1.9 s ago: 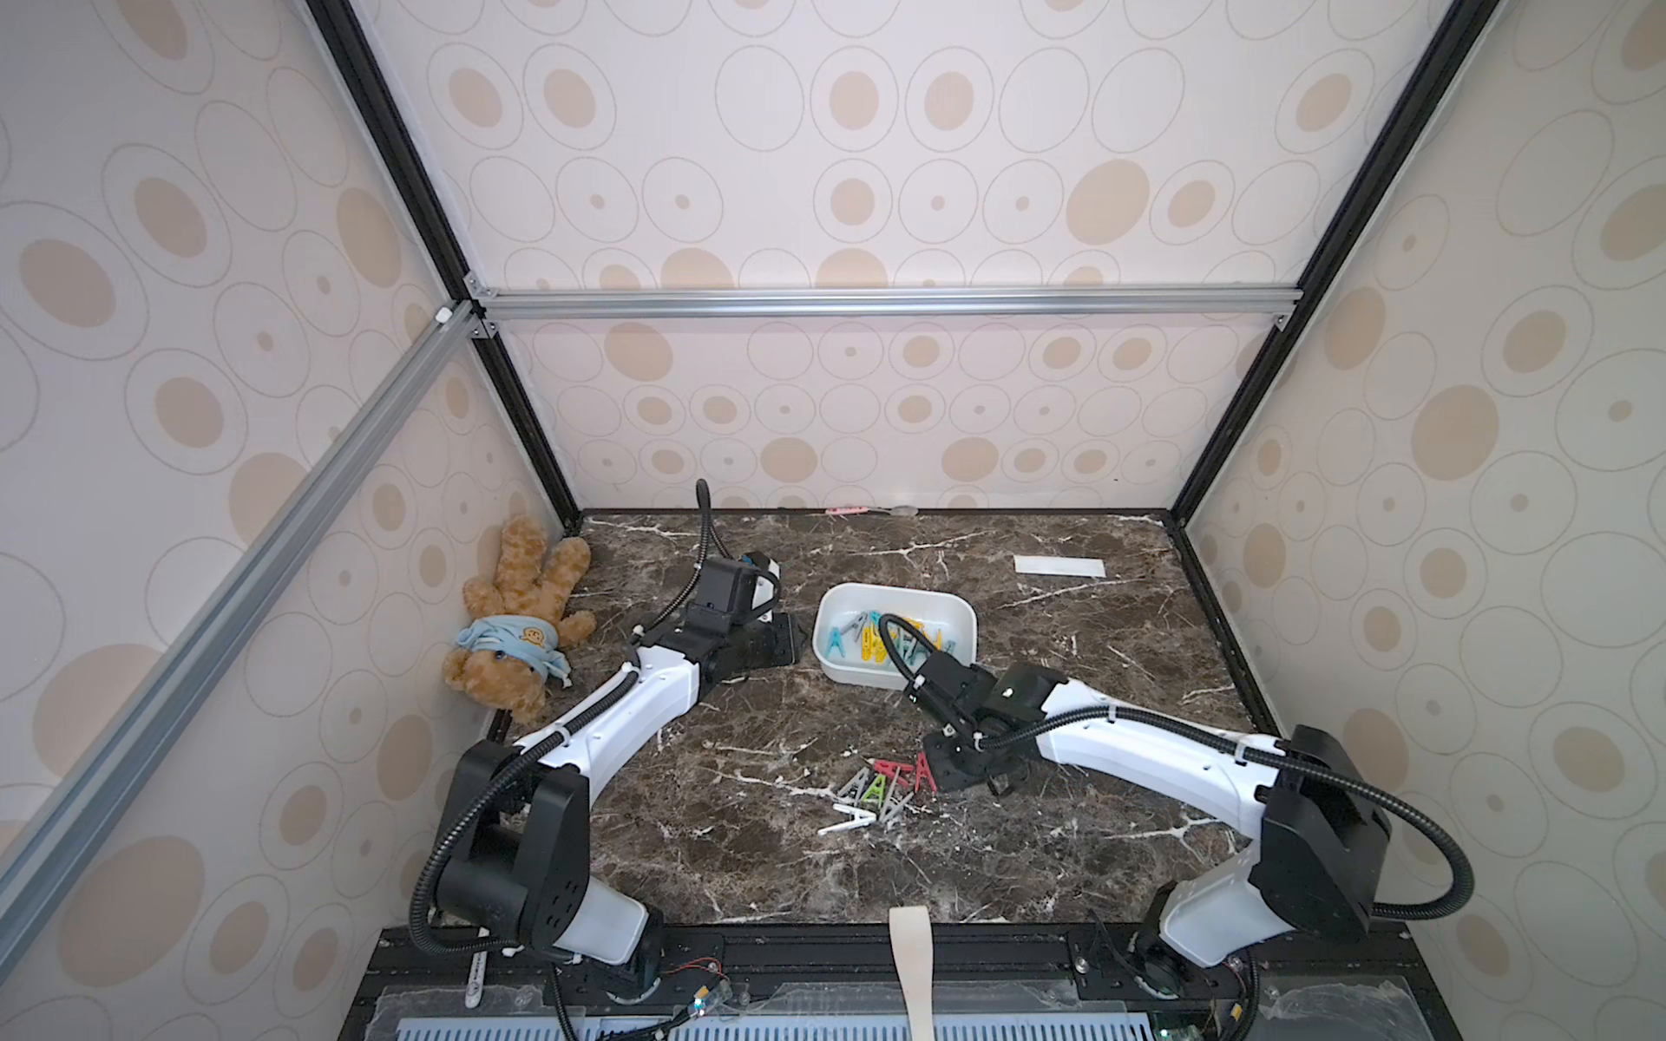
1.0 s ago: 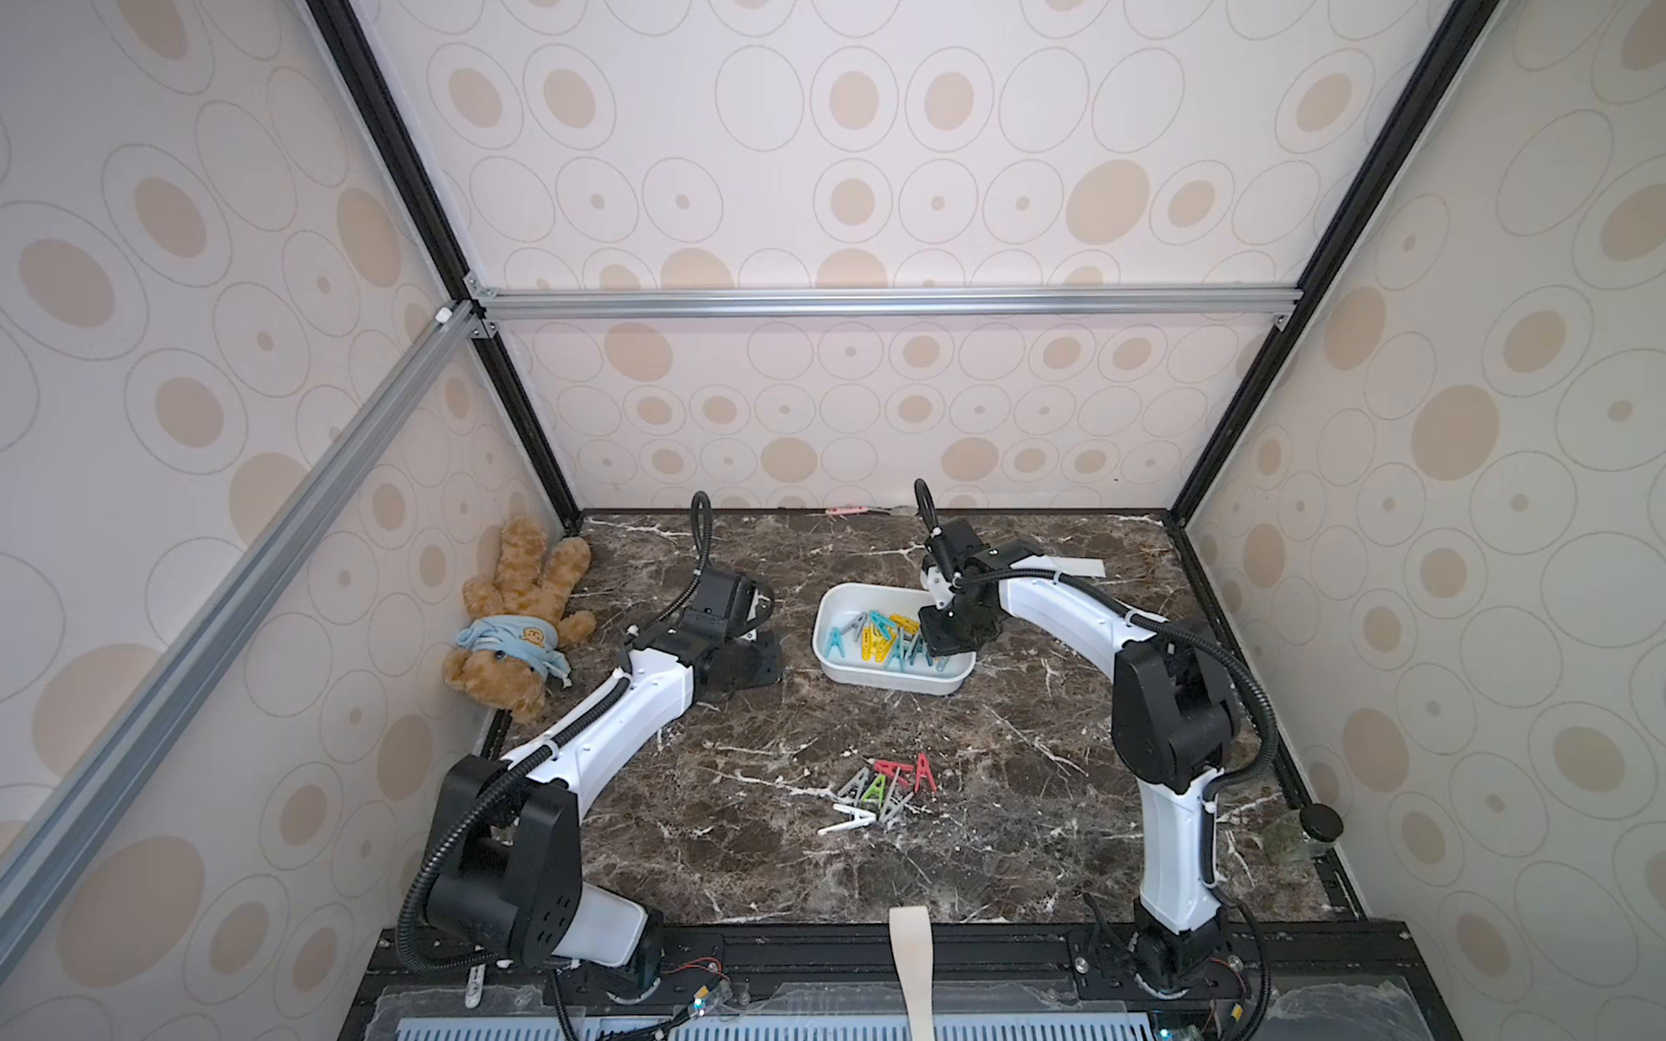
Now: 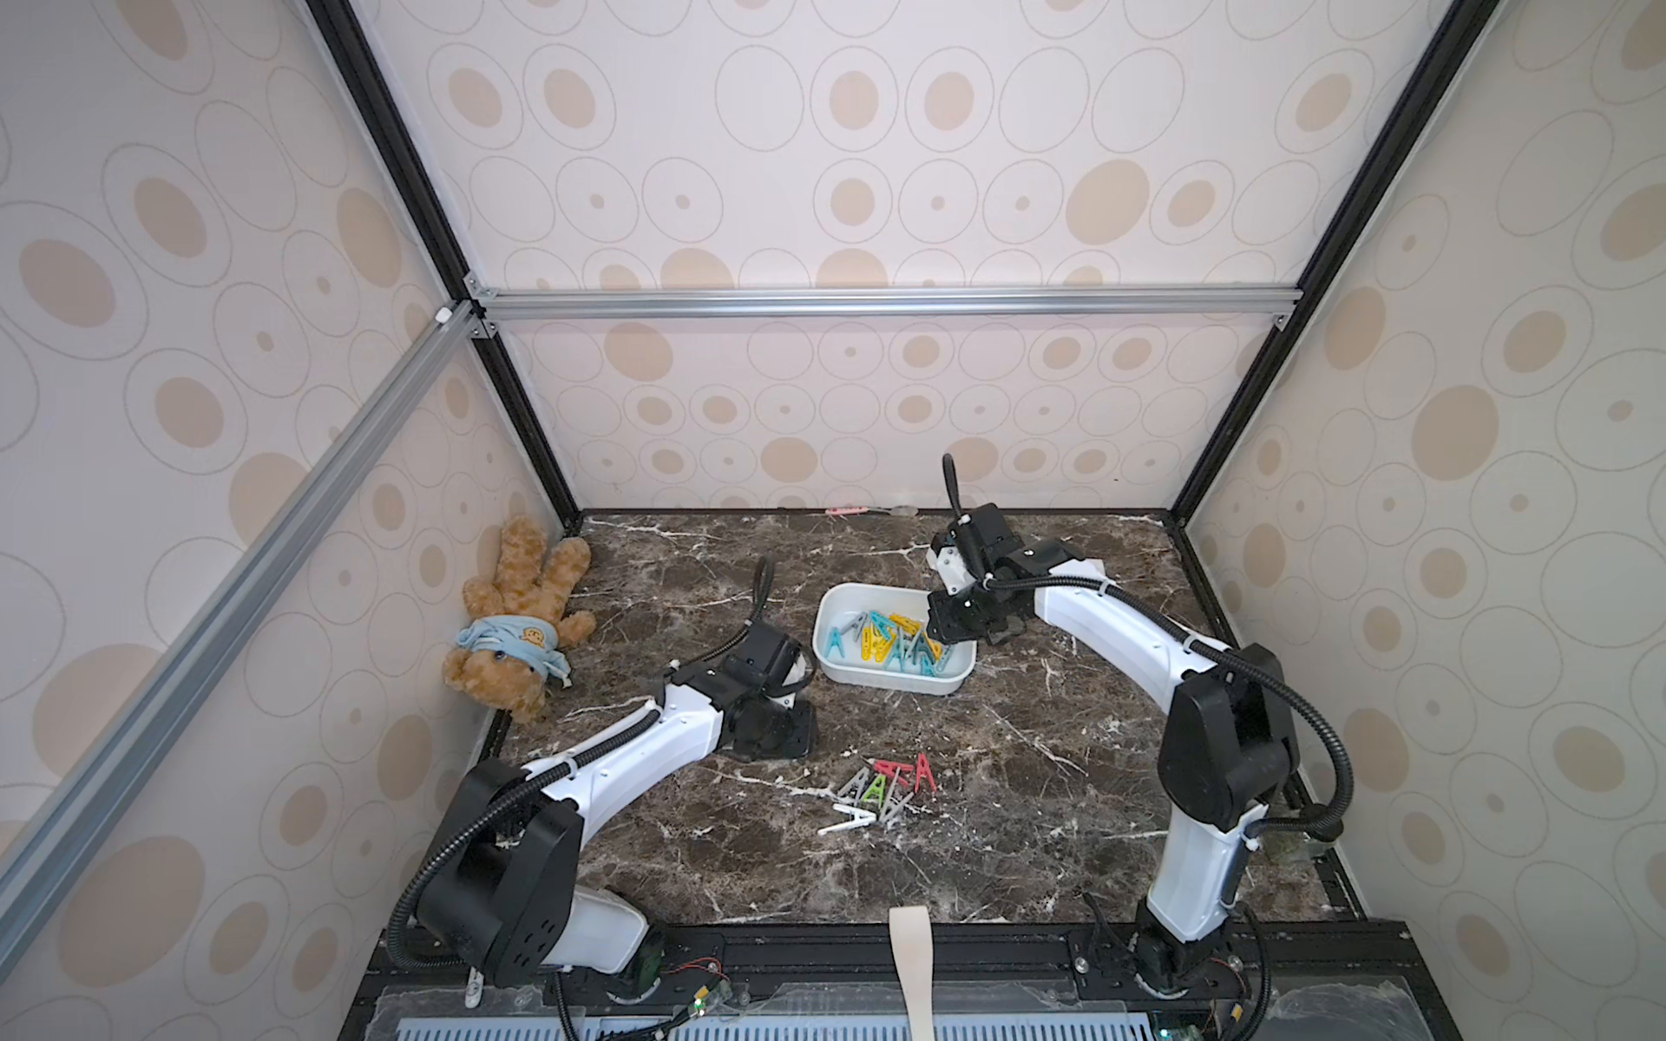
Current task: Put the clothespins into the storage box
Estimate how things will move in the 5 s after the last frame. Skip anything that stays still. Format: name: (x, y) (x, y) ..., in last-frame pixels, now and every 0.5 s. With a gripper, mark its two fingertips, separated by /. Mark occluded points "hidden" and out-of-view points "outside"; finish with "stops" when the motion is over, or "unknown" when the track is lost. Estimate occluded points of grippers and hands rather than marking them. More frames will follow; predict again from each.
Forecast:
white clothespin: (849, 817) (849, 817) (849, 817) (849, 817) hidden hidden hidden (856, 625) stops
robot's left gripper: (799, 748)/(823, 745) (824, 812)/(851, 816) (832, 818)/(859, 829) (840, 823)/(859, 832) (846, 830)/(849, 831) (851, 826)/(852, 826) (887, 692)/(888, 692) (894, 620)/(895, 620) (865, 617)/(867, 617) (855, 615)/(868, 615) (851, 597)/(869, 596)
robot's right gripper: (929, 633)/(940, 631) (922, 641)/(938, 639) (922, 640)/(939, 639) (925, 644)/(942, 641) (927, 643)/(943, 641) (933, 649)/(948, 647) (944, 661)/(959, 659) (957, 675)/(973, 673) (950, 680)/(964, 678) (945, 679)/(960, 678) (946, 702)/(964, 699)

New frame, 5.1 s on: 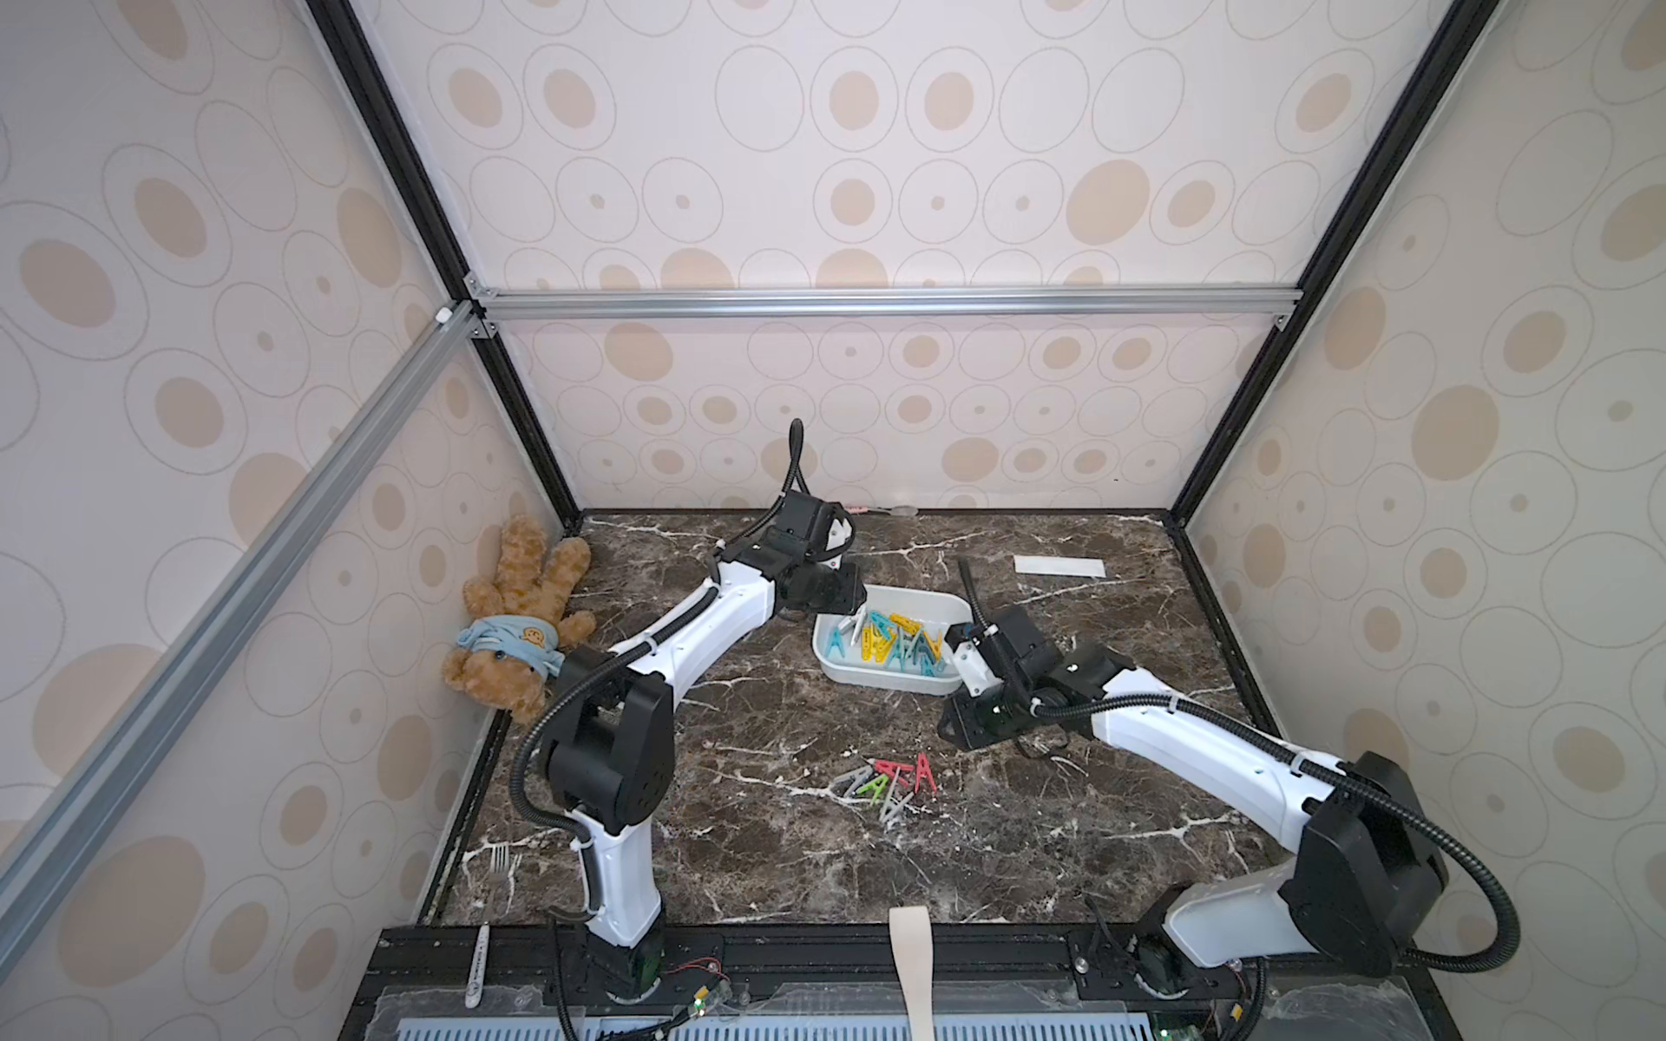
red clothespin: (924, 773) (924, 773) hidden hidden hidden (934, 638) stops
robot's left gripper: (845, 597)/(864, 596) (823, 649)/(843, 648) (824, 640)/(844, 638) (822, 642)/(842, 640) (818, 642)/(838, 639) (807, 653)/(828, 649) (797, 663)/(818, 659) (803, 667)/(824, 662) (803, 675)/(828, 669) (818, 716)/(844, 715) (843, 771)/(867, 778)
robot's right gripper: (941, 731)/(959, 726) (927, 800)/(946, 792) (928, 795)/(943, 789) (934, 784)/(934, 784) (944, 769)/(944, 768) (944, 643)/(944, 643) (943, 633)/(943, 633) (939, 635)/(939, 635) (933, 635)/(940, 633) (945, 622)/(954, 620) (942, 679)/(949, 677)

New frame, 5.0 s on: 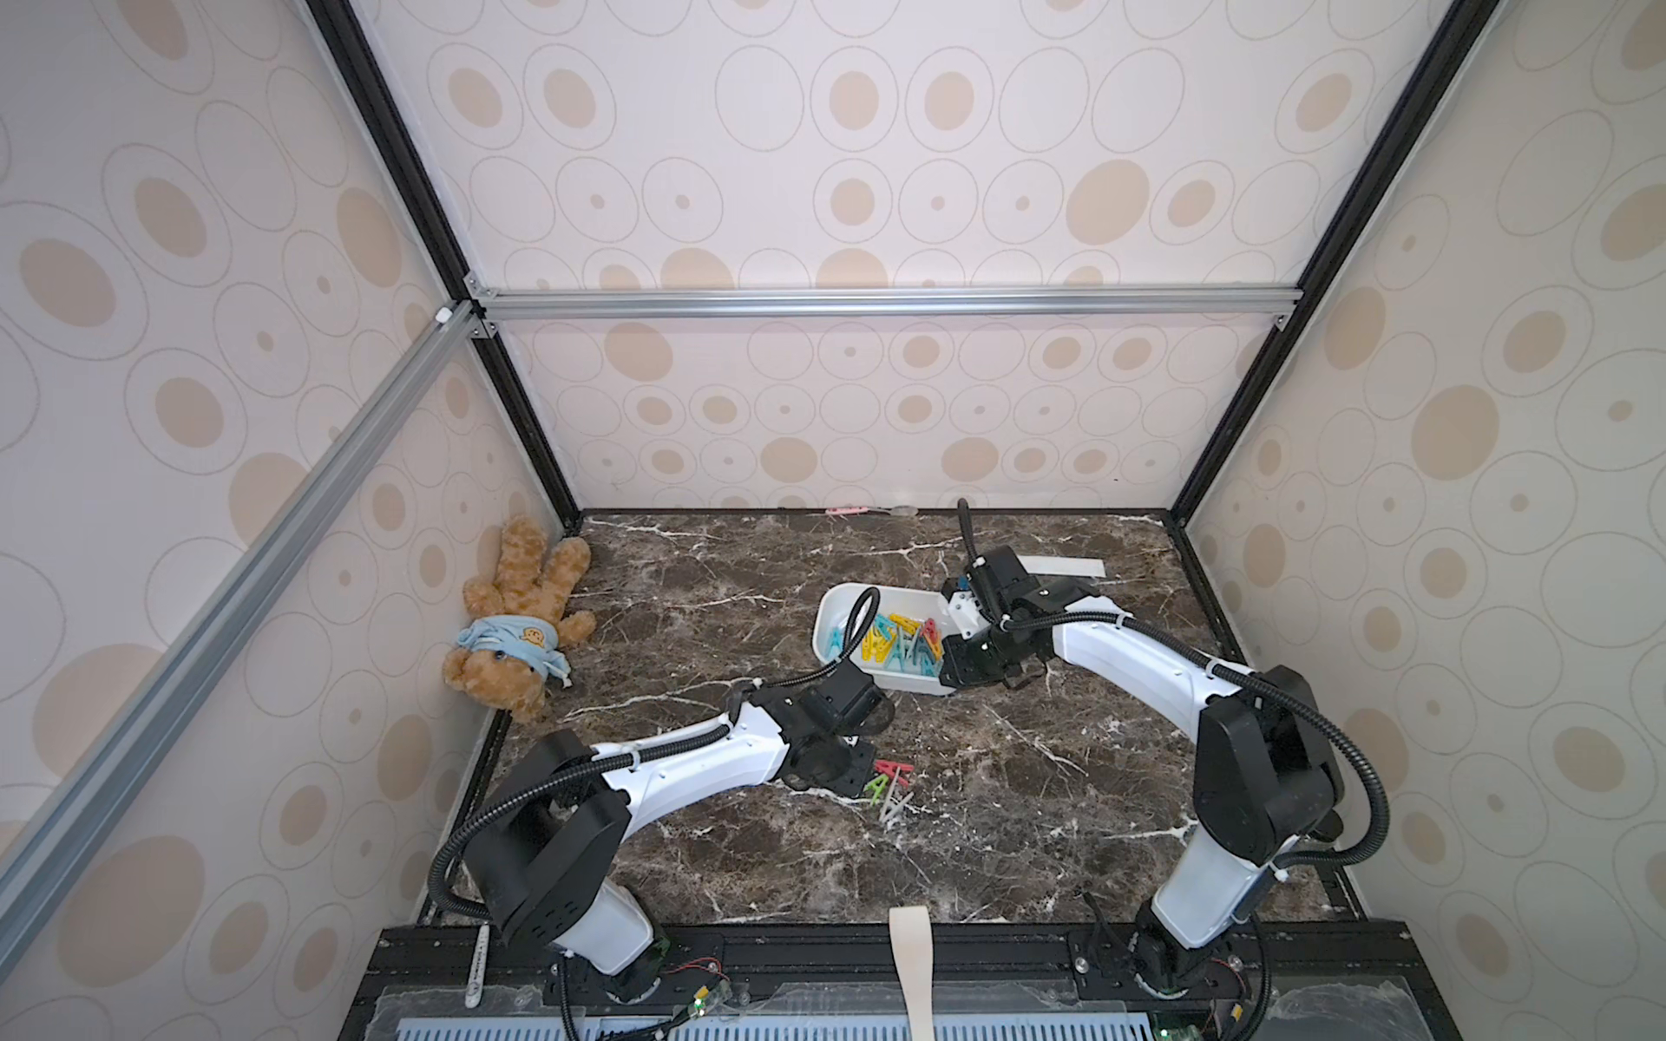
robot's left gripper: (843, 772)/(866, 779) (840, 791)/(857, 797) (846, 788)/(852, 790) (845, 779)/(846, 779) (874, 704)/(874, 704) (894, 653)/(894, 653) (913, 628)/(913, 628) (909, 634)/(917, 634) (904, 615)/(919, 615) (859, 631)/(876, 631) (828, 649)/(844, 649)
robot's right gripper: (941, 680)/(949, 678) (936, 677)/(940, 676) (937, 677)/(940, 677) (937, 678)/(940, 678) (938, 711)/(943, 710) (941, 740)/(952, 738) (941, 736)/(953, 735) (945, 740)/(958, 738) (932, 747)/(948, 746) (898, 784)/(918, 784) (890, 789)/(905, 789)

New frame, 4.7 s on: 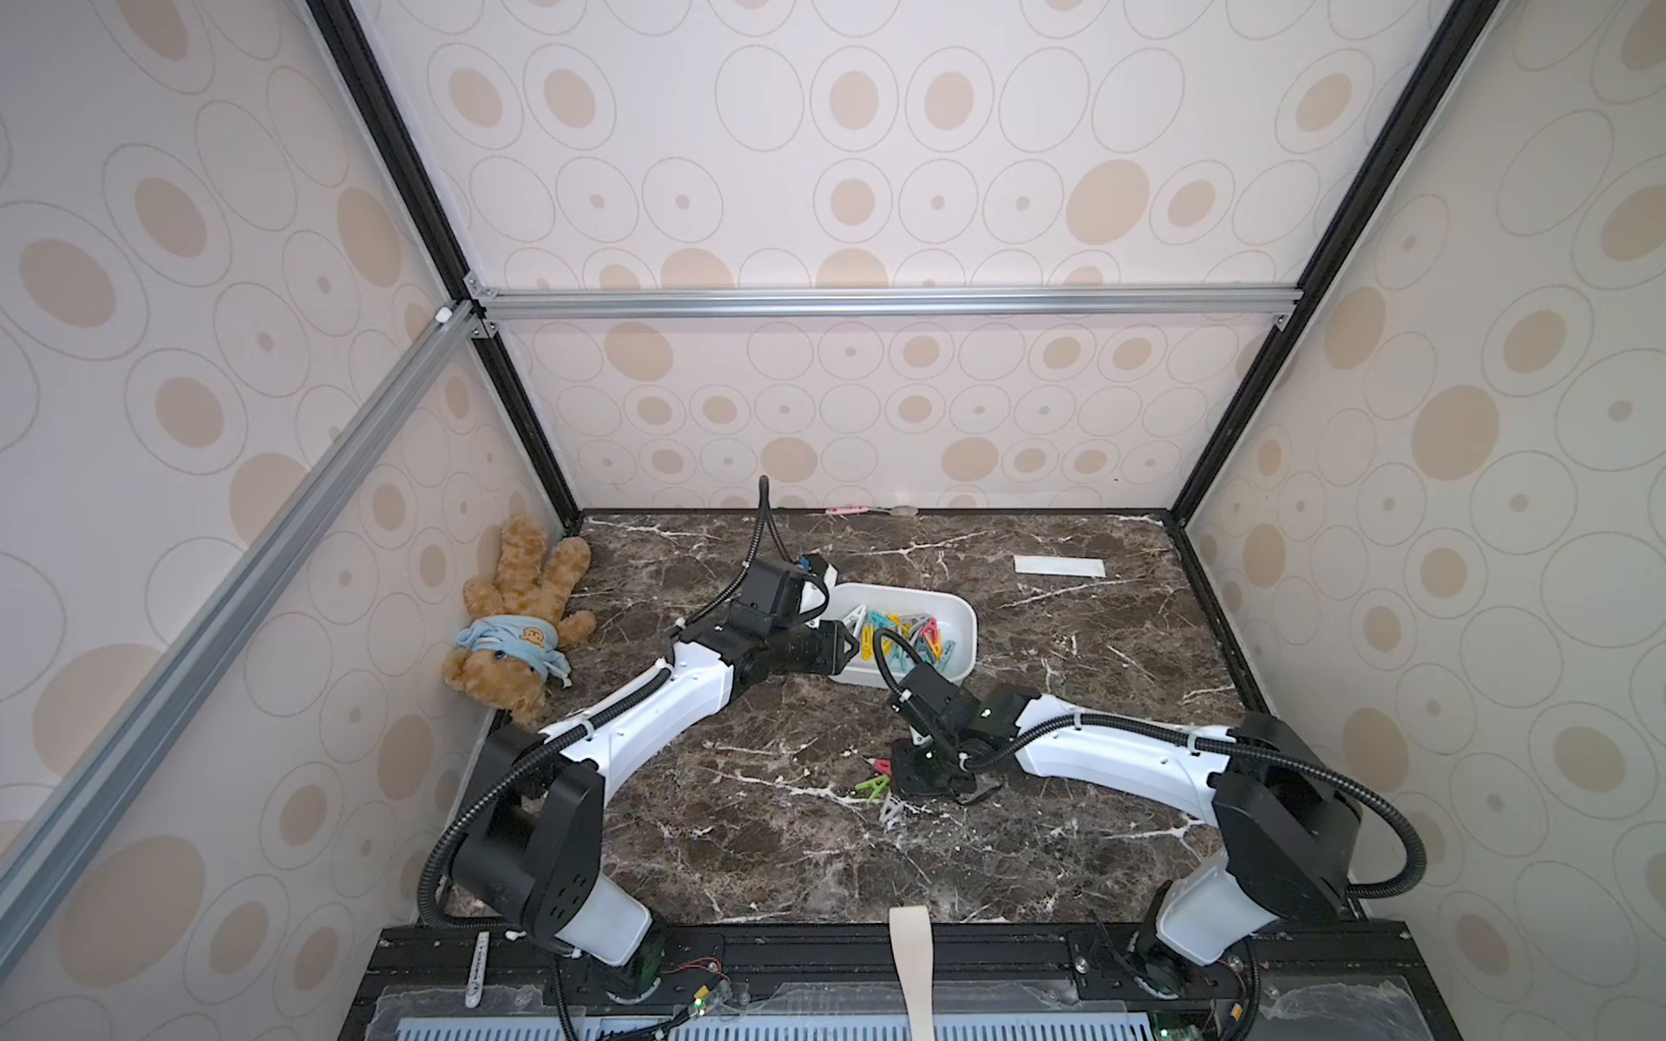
grey clothespin: (895, 807) (895, 807) (895, 807) (895, 807) (895, 807) (895, 807) (899, 805) (901, 743) (908, 668) (912, 648) (911, 651)
robot's left gripper: (841, 646)/(857, 646) (825, 647)/(841, 646) (822, 648)/(837, 646) (818, 648)/(833, 646) (816, 649)/(832, 648) (816, 650)/(831, 649) (811, 646)/(827, 644) (806, 651)/(822, 650) (791, 671)/(808, 669) (777, 687)/(804, 681) (776, 709)/(801, 704)
robot's right gripper: (893, 786)/(911, 786) (887, 788)/(900, 788) (882, 783)/(889, 783) (882, 784)/(891, 784) (883, 788)/(900, 788) (881, 790)/(902, 790) (890, 790)/(895, 790) (893, 756)/(894, 756) (894, 629)/(894, 629) (902, 634)/(904, 634) (899, 631)/(913, 631)

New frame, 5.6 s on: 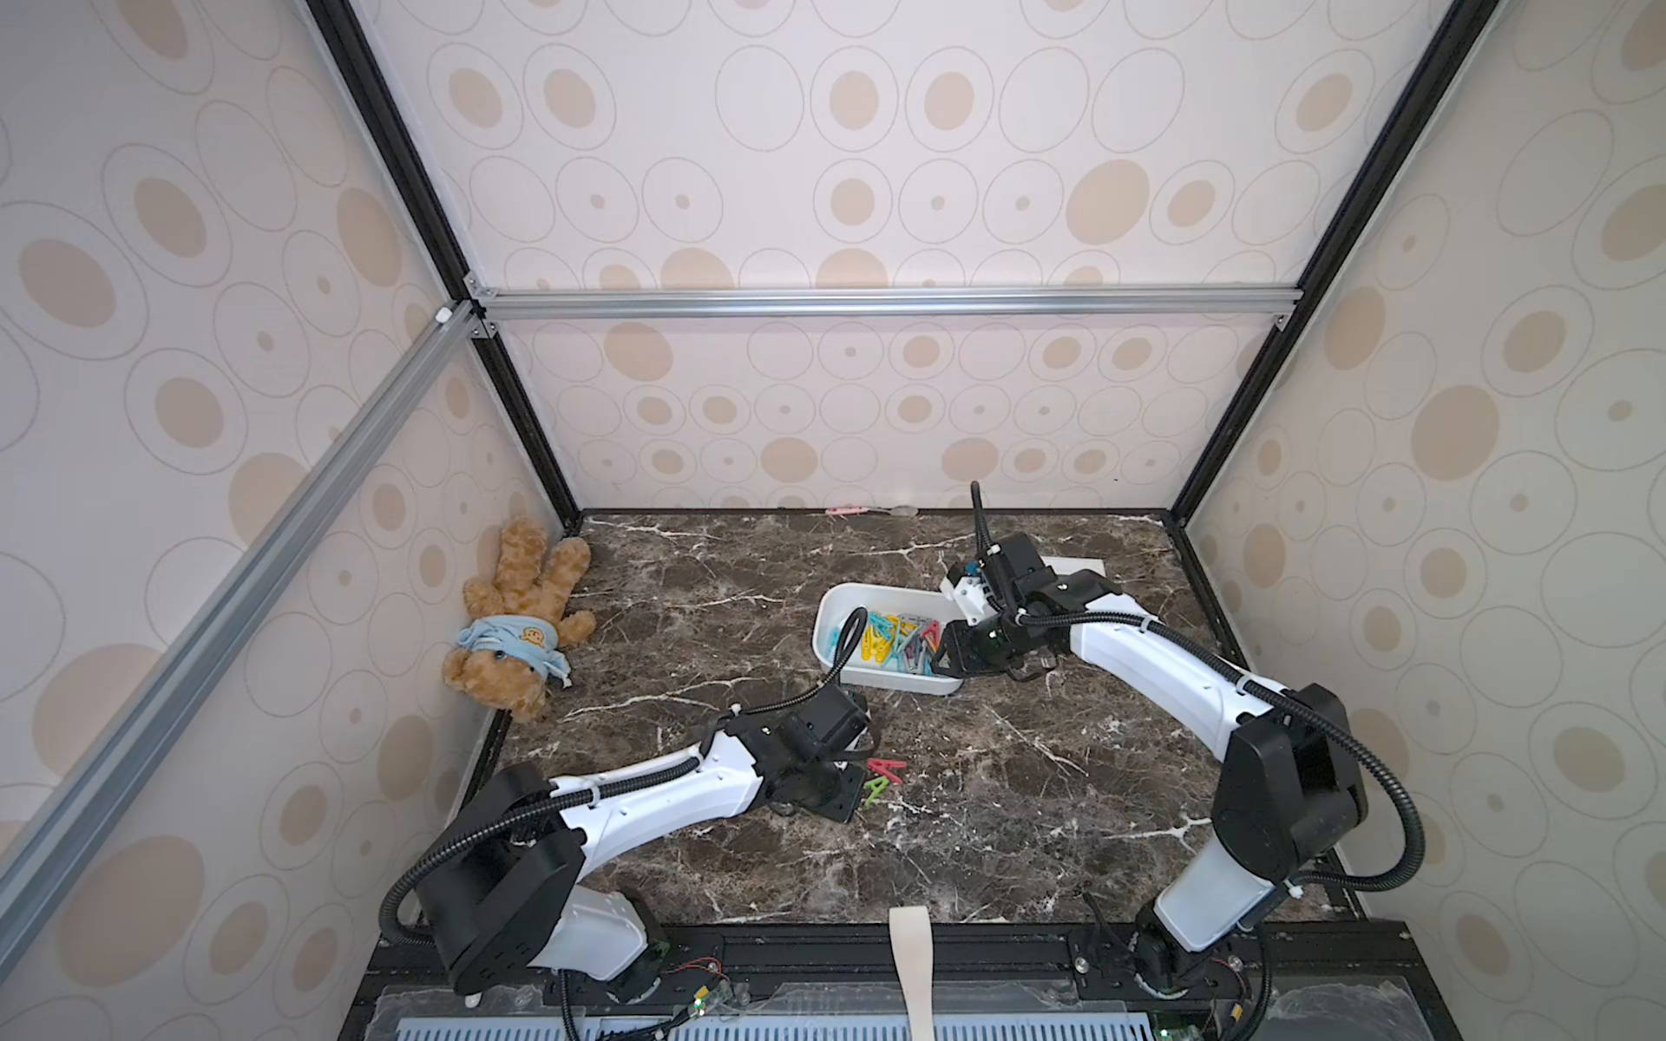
green clothespin: (872, 789) hidden hidden hidden hidden hidden hidden hidden (908, 635) stops
robot's left gripper: (840, 793)/(859, 799) (859, 809)/(876, 815) (870, 802)/(880, 805) (875, 801)/(875, 801) (878, 767)/(878, 767) (882, 640)/(882, 640) (917, 602)/(917, 602) (915, 629)/(915, 629) (905, 624)/(922, 624) (870, 614)/(893, 615) (798, 674)/(826, 674)
robot's right gripper: (933, 667)/(948, 666) (938, 670)/(953, 669) (944, 672)/(958, 672) (946, 676)/(959, 675) (947, 677)/(960, 676) (945, 671)/(957, 670) (955, 690)/(968, 690) (955, 688)/(967, 687) (953, 686)/(968, 686) (942, 677)/(957, 676) (912, 705)/(930, 699)

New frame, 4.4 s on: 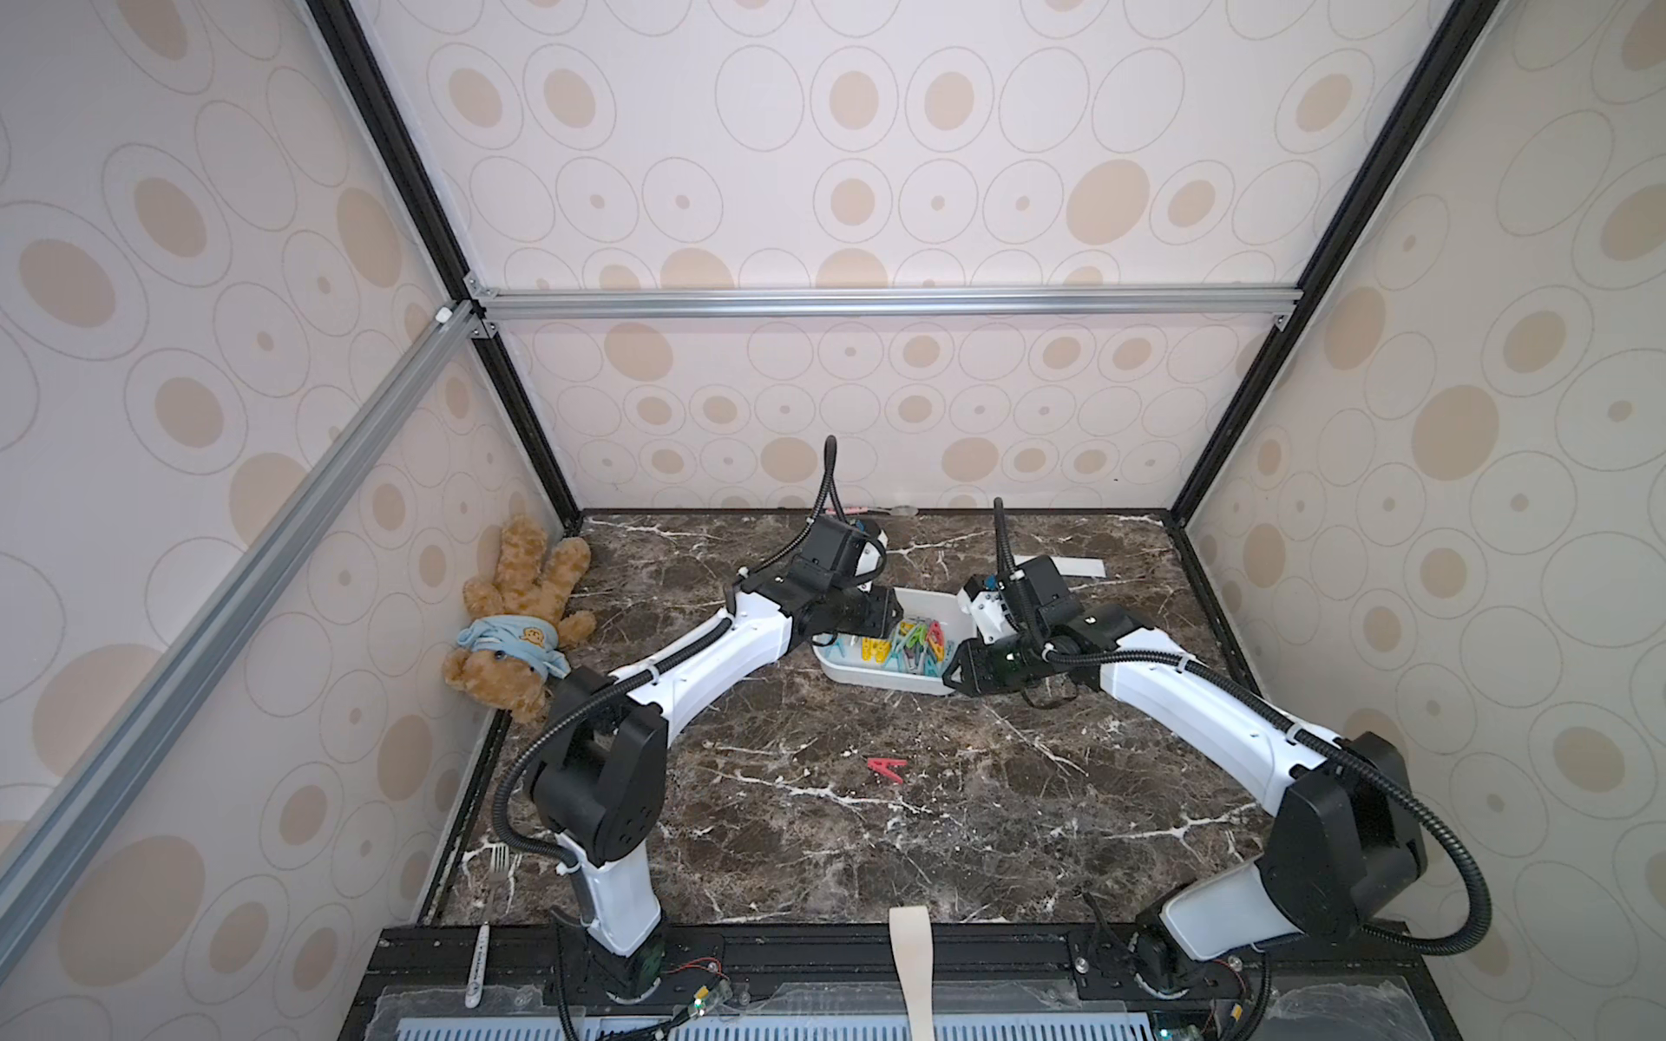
red clothespin: (888, 768) (888, 768) (888, 768) (888, 768) (888, 768) (888, 768) (888, 768) (885, 748) (921, 638) hidden hidden
robot's left gripper: (877, 612)/(899, 614) (805, 666)/(832, 667) (782, 706)/(814, 704) (778, 707)/(810, 704) (777, 707)/(809, 704) (776, 709)/(807, 705) (774, 705)/(806, 702) (771, 706)/(802, 702) (762, 702)/(794, 697) (760, 703)/(792, 696) (745, 697)/(804, 683)
robot's right gripper: (945, 679)/(960, 677) (917, 699)/(934, 694) (896, 775)/(915, 764) (888, 795)/(907, 780) (887, 789)/(903, 775) (890, 785)/(896, 780) (894, 784)/(894, 784) (890, 767)/(890, 767) (923, 642)/(923, 642) (932, 649)/(932, 649) (932, 626)/(952, 623)

